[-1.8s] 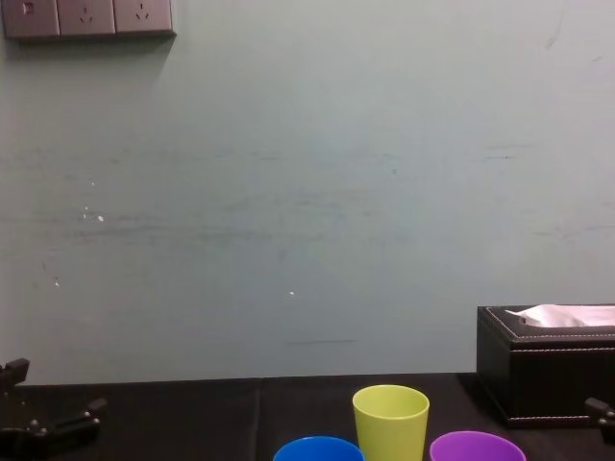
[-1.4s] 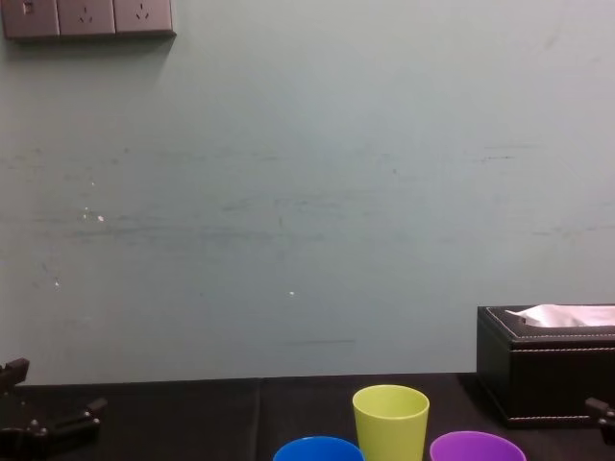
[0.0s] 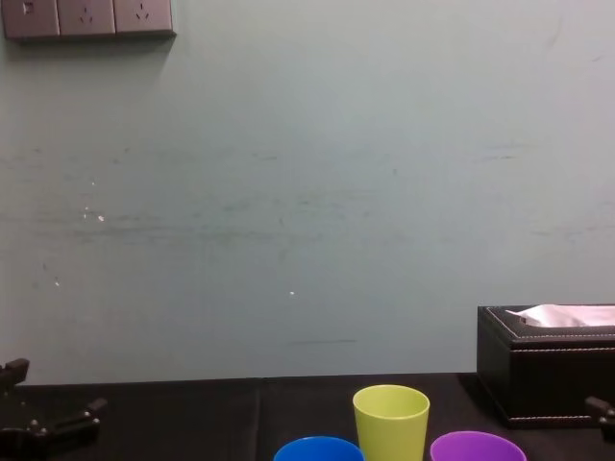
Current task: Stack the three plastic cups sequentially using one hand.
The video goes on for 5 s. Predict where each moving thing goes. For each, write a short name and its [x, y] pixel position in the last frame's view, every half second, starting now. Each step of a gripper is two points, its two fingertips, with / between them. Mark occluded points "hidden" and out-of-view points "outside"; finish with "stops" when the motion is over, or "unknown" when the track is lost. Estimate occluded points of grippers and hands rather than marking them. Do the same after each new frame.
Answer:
purple plastic cup: [477, 450] [477, 450] [477, 450] [477, 450] [477, 450] [477, 450] [477, 450] [477, 450] [477, 450] [482, 449] [474, 409]
right gripper: [590, 403]/[613, 400] [595, 389]/[613, 386] outside outside outside outside outside outside outside outside [423, 405]/[461, 383]

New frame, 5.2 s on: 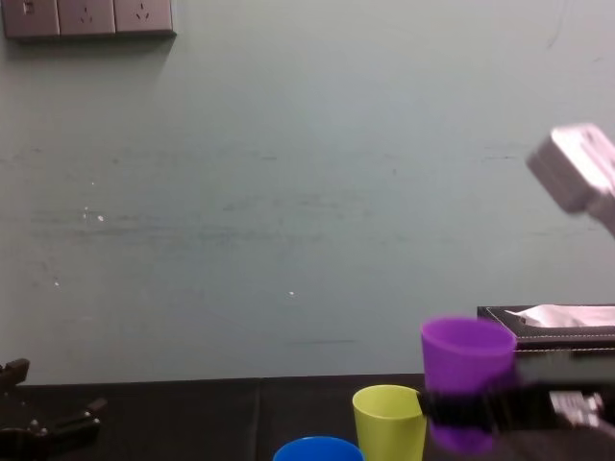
purple plastic cup: [467, 382] [404, 313] [383, 331] [384, 342] [385, 352] [386, 362] [388, 388] [390, 413] [390, 424] stops
right gripper: [423, 405]/[461, 383] [363, 333]/[396, 318] [347, 351]/[378, 334] [348, 361]/[379, 344] [349, 371]/[380, 353] [350, 381]/[381, 362] [349, 378]/[393, 353] [349, 374]/[406, 344] [364, 355]/[429, 322] [449, 428]/[462, 399] [463, 459]/[455, 457]

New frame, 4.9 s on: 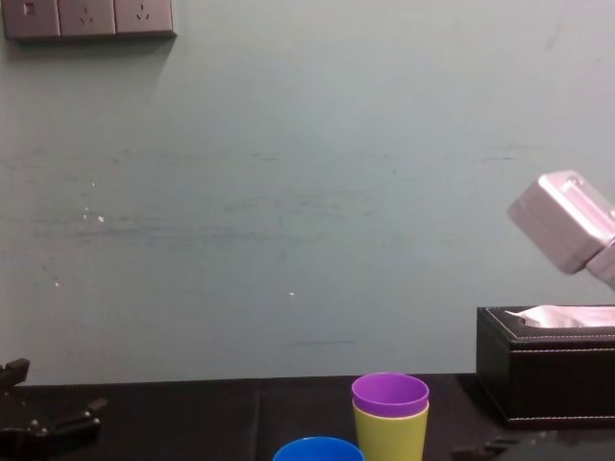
blue plastic cup: [318, 452] [318, 452] [318, 452] [318, 452] [318, 452] [318, 452] [318, 452] [318, 452] [318, 452] [317, 452] [320, 428]
right gripper: [463, 459]/[455, 457] outside outside outside outside outside outside outside outside outside [296, 459]/[319, 448]

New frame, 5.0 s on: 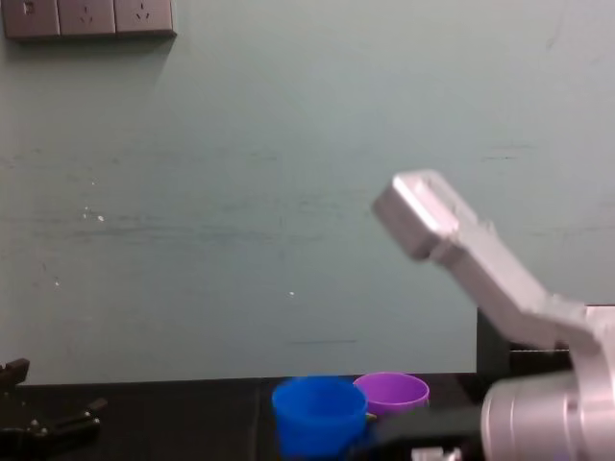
blue plastic cup: [320, 428] [346, 380] [373, 332] [385, 321] [389, 334] [391, 352] [391, 377] [390, 403] [390, 413] stops
right gripper: [296, 459]/[319, 448] [320, 404]/[343, 392] [343, 348]/[367, 336] [355, 333]/[379, 320] [359, 345]/[382, 332] [360, 354]/[387, 339] [357, 356]/[394, 339] [355, 359]/[401, 338] [377, 361]/[436, 340] [417, 362]/[490, 344] [456, 363]/[544, 347]

